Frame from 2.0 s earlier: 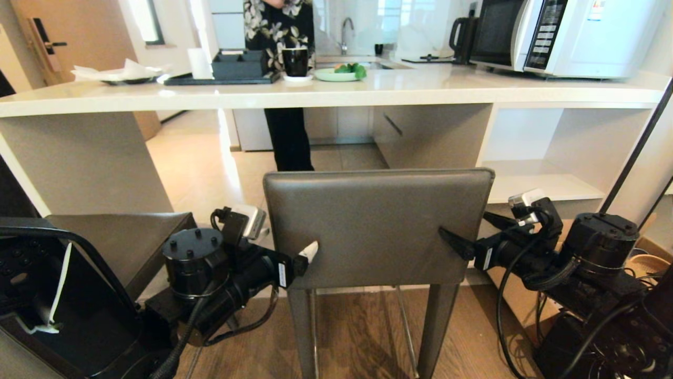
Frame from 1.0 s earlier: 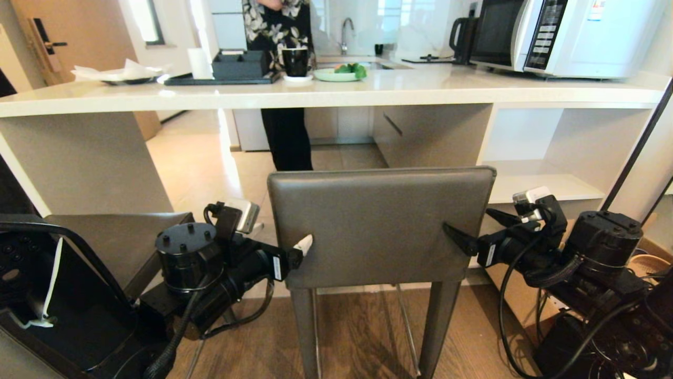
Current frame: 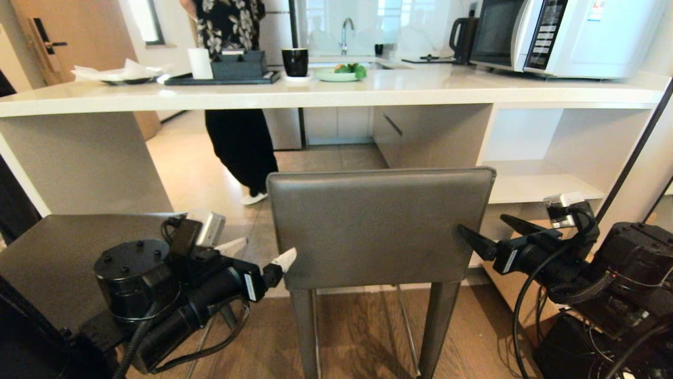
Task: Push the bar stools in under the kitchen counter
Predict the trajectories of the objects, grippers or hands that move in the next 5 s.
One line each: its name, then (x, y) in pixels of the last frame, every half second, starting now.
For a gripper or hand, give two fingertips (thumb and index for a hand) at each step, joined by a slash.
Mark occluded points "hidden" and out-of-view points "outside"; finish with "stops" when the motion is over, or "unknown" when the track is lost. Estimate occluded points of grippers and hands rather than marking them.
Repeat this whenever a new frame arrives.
hand on the left: (196, 13)/(195, 20) (133, 8)/(133, 14) (93, 9)/(90, 14) outside outside outside outside outside outside outside outside
robot's left gripper: (247, 234)/(296, 244) (243, 226)/(288, 238) (245, 228)/(277, 236) (257, 221)/(258, 222) (239, 207)/(241, 207) (252, 203)/(254, 203) (259, 200)/(260, 200) (272, 205)/(274, 205) (268, 197)/(269, 197) (270, 204)/(272, 204) (274, 206)/(275, 206)
robot's right gripper: (461, 223)/(503, 212) (483, 217)/(505, 213) (495, 217)/(496, 217) (503, 210)/(504, 210) (510, 193)/(511, 193) (489, 191)/(489, 191) (473, 186)/(474, 185) (475, 186)/(476, 186) (481, 187)/(482, 187) (470, 189)/(471, 189) (467, 190)/(468, 189)

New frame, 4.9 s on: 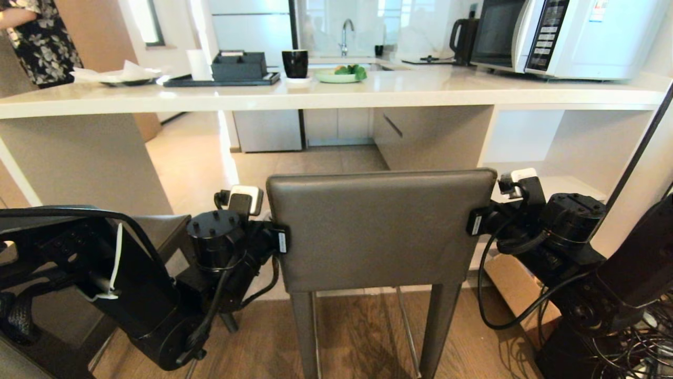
grey leather bar stool: (97, 295) (88, 307) (79, 327) (66, 345) (60, 351) stops
robot's left gripper: (274, 205)/(275, 205) (273, 205)/(275, 205) (272, 204)/(274, 204) (271, 205)/(273, 205) (269, 205)/(271, 205) (244, 218)/(246, 218) (211, 231)/(212, 231) (119, 197)/(121, 197) outside outside outside
robot's right gripper: (469, 190)/(469, 189) (463, 190)/(464, 190) (462, 191)/(463, 191) (463, 191)/(463, 191) (463, 192)/(464, 192) (477, 201)/(478, 201) (518, 207)/(519, 207) (620, 209)/(621, 209) outside outside outside

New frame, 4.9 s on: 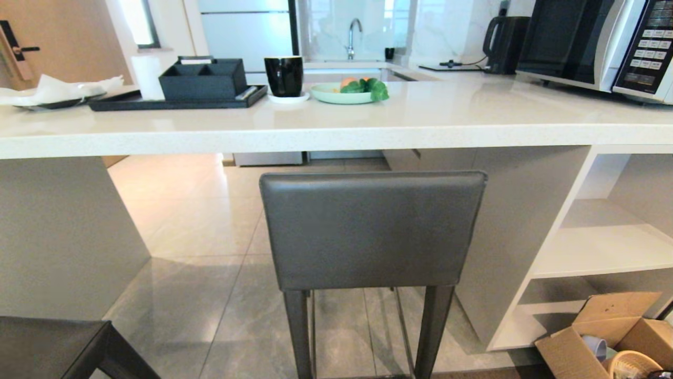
grey leather bar stool: (371, 259) (371, 259) (371, 259) (371, 259) (371, 259) (371, 259) (371, 259) (370, 256) (363, 233) (358, 210) (355, 200)
grey leather bar stool: (59, 352) (59, 352) (59, 352) (59, 352) (59, 352) (59, 352) (59, 352) (63, 348) (78, 328) (89, 311) (95, 302)

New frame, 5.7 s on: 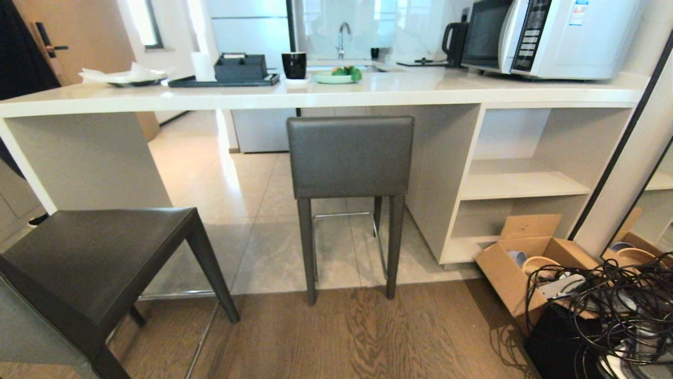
grey leather bar stool: (350, 186) (376, 186) (402, 185) (410, 182) (408, 176) (419, 174) (437, 174) (461, 174) (485, 174) (505, 173) (509, 173)
grey leather bar stool: (103, 290) (116, 293) (128, 296) (135, 292) (141, 278) (154, 274) (173, 275) (216, 278) (274, 280) (329, 280) (336, 280)
hand on the left: outside outside outside outside (27, 24)/(29, 30) (35, 18)/(37, 26) (32, 14)/(37, 23) (41, 19)/(45, 29) (56, 22)/(59, 32) (69, 18)/(71, 28) (73, 20)/(74, 28)
hand on the right: outside outside outside (9, 24)/(8, 32) (34, 23)/(31, 29) (39, 15)/(37, 22) (33, 7)/(31, 15) (41, 11)/(39, 20) (59, 15)/(55, 24) (74, 13)/(69, 22) (78, 15)/(74, 23)

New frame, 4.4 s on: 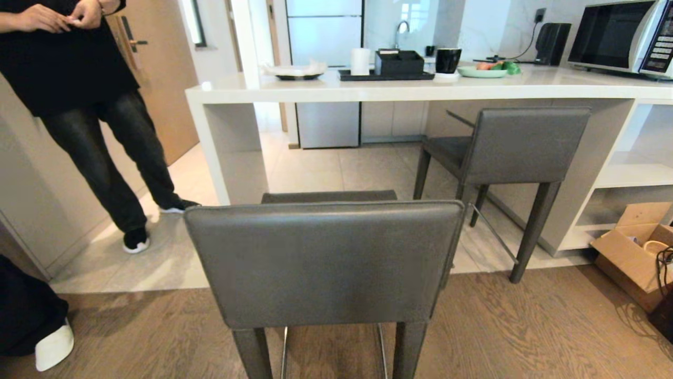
grey leather bar stool: (326, 280) (336, 280) (336, 280) (336, 280) (336, 280) (336, 280) (336, 280) (337, 279) (339, 275) (337, 267) (335, 262)
hand on the left: (67, 18)/(70, 28) (73, 20)/(73, 28) (74, 20)/(76, 29) (73, 21)/(77, 29) (71, 17)/(75, 28) (70, 17)/(70, 26) (66, 16)/(68, 25) (66, 11)/(67, 19) (70, 13)/(72, 20) (83, 14)/(85, 22) outside
hand on the right: (73, 13)/(67, 21) (77, 15)/(73, 23) (80, 15)/(76, 23) (79, 15)/(76, 24) (79, 13)/(74, 22) (77, 13)/(73, 22) (77, 13)/(72, 21) (75, 10)/(69, 17) (78, 11)/(73, 18) (91, 12)/(86, 19) outside
robot's left gripper: outside outside outside (12, 343)/(15, 343) (139, 228)/(141, 228) (192, 224)/(194, 224) (210, 236)/(212, 236) (227, 237)/(228, 237) (243, 227)/(245, 228) (254, 225)/(256, 226) (259, 222)/(260, 222)
robot's right gripper: outside outside outside outside (633, 232)/(634, 232) (517, 215)/(517, 214) (476, 230)/(477, 230) (464, 220)/(465, 219) (441, 216)/(442, 216) (427, 199)/(428, 198) (422, 194)/(422, 194)

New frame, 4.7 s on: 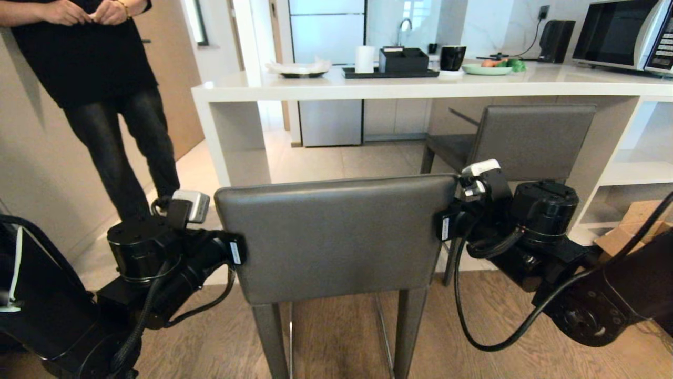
grey leather bar stool: (336, 264) (335, 260) (333, 256) (332, 253) (330, 249) (340, 248) (345, 244) (348, 240) (350, 235) stops
robot's left gripper: (258, 226)/(259, 226) (257, 217)/(259, 217) (253, 201)/(254, 201) (250, 202)/(252, 202) (252, 204)/(253, 204) (257, 202)/(258, 202) (264, 200)/(265, 200) (269, 186)/(271, 186) (272, 192)/(273, 192) stops
robot's right gripper: (422, 193)/(423, 193) (421, 196)/(422, 195) (420, 196)/(421, 196) (413, 188)/(414, 188) (406, 174)/(407, 174) (423, 179)/(424, 179) (428, 183)/(428, 183) (428, 188)/(429, 188) (432, 182)/(433, 182) (431, 171)/(432, 171) (434, 172)/(434, 172)

